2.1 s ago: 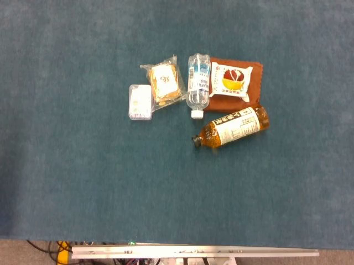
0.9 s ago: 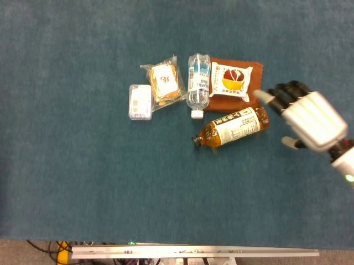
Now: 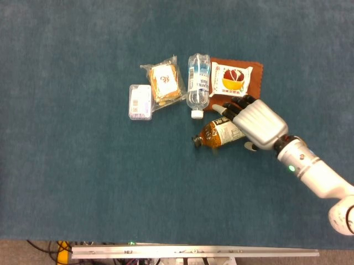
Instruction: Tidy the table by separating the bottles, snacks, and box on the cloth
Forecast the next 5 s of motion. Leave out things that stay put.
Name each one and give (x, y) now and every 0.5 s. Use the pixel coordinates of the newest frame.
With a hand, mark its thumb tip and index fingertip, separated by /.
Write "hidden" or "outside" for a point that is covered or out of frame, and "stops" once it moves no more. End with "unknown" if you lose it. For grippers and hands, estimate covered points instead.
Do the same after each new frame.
amber tea bottle: (233, 127) (233, 127) (237, 128) (259, 113) (275, 106) (269, 120) (276, 123) (283, 122) stops
right robot hand: (246, 145)/(214, 107) (241, 147)/(209, 110) (243, 142)/(223, 111) (263, 129)/(246, 95) (279, 123)/(264, 86) (275, 136)/(256, 102) (281, 139)/(259, 103) (288, 134)/(263, 93) (291, 123)/(268, 76) (268, 101)/(252, 48) (244, 98)/(229, 46)

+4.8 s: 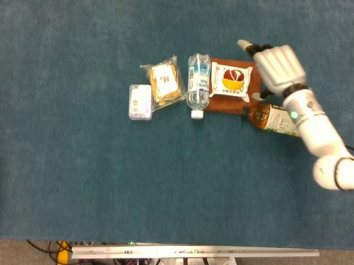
white snack packet: (231, 81) (231, 81) (231, 81) (231, 82) (227, 82) (190, 123) (183, 165) (187, 179) (194, 180) stops
right robot hand: (254, 96)/(240, 43) (233, 100)/(217, 51) (232, 101)/(216, 55) (229, 98)/(218, 60) (224, 97)/(213, 58) (197, 141)/(172, 105) (194, 178)/(161, 151) (201, 188)/(162, 163) (204, 172)/(162, 141) (221, 136)/(188, 93) (240, 98)/(218, 48)

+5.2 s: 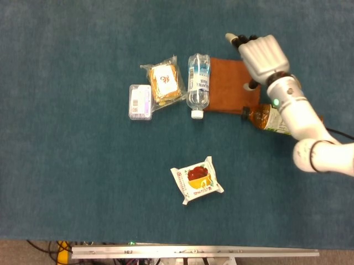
brown cloth: (233, 86) (233, 86) (233, 86) (234, 88) (234, 91) (221, 88) (183, 88) (137, 97) (113, 105) (113, 119) (113, 119)
right robot hand: (246, 87)/(227, 36) (241, 94)/(222, 48) (241, 97)/(223, 53) (242, 95)/(227, 60) (243, 93)/(232, 69) (230, 91)/(223, 69) (198, 91)/(192, 69) (151, 99)/(145, 76) (124, 106)/(115, 79) (121, 112)/(96, 64) (165, 96)/(138, 43)

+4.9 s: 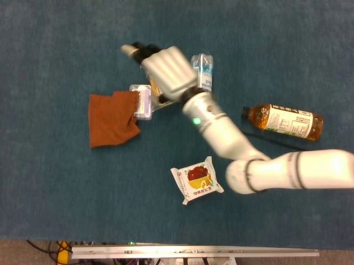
left robot hand: outside outside (69, 112)/(71, 67) (102, 104)/(106, 62) (125, 99)/(139, 57) (143, 103)/(159, 61) (152, 101)/(164, 60) (160, 102)/(171, 60) (164, 104)/(177, 60) (164, 102)/(175, 58) (162, 100)/(170, 59)
right robot hand: (152, 99)/(123, 48) (218, 80)/(197, 22) (268, 87)/(256, 25) (298, 93)/(291, 29) (304, 93)/(300, 30) (312, 95)/(309, 32) (323, 96)/(323, 33) (332, 98)/(333, 34) (337, 100)/(339, 36) (341, 100)/(345, 36) (342, 99)/(348, 34)

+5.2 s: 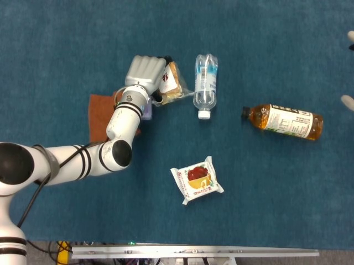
clear bag of crackers: (166, 82) (164, 78) (161, 96) (156, 120) (151, 145) (161, 169) (159, 180) (150, 182) stops
left robot hand: (162, 99)/(169, 60) (159, 96)/(166, 55) (153, 115)/(166, 72) (146, 139)/(162, 96) (141, 164)/(157, 120) (150, 188)/(169, 144) (155, 193)/(178, 145) (138, 159)/(151, 108) (88, 118)/(85, 64) (52, 114)/(41, 60) (26, 126)/(12, 74)
right robot hand: (343, 98)/(349, 34) (341, 93)/(349, 29) (337, 97)/(348, 32) (339, 94)/(349, 29) (343, 88)/(351, 24) (340, 88)/(348, 24) (343, 87)/(351, 24) (342, 92)/(348, 28) (342, 101)/(347, 39) outside outside

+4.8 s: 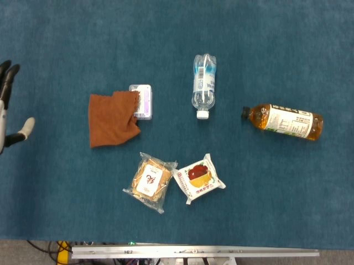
brown cloth: (113, 119) (113, 119) (113, 119) (113, 119) (113, 119) (113, 119) (113, 119) (113, 119) (112, 121) (109, 112) (107, 84)
left robot hand: (32, 119)/(18, 66) (13, 140)/(0, 88) (7, 142)/(0, 91) (6, 142)/(0, 91) (9, 141)/(0, 89) (60, 141)/(61, 90) (105, 134)/(105, 86) (120, 132)/(122, 87) (122, 127)/(123, 96) (117, 114)/(117, 88) (113, 88)/(115, 60)

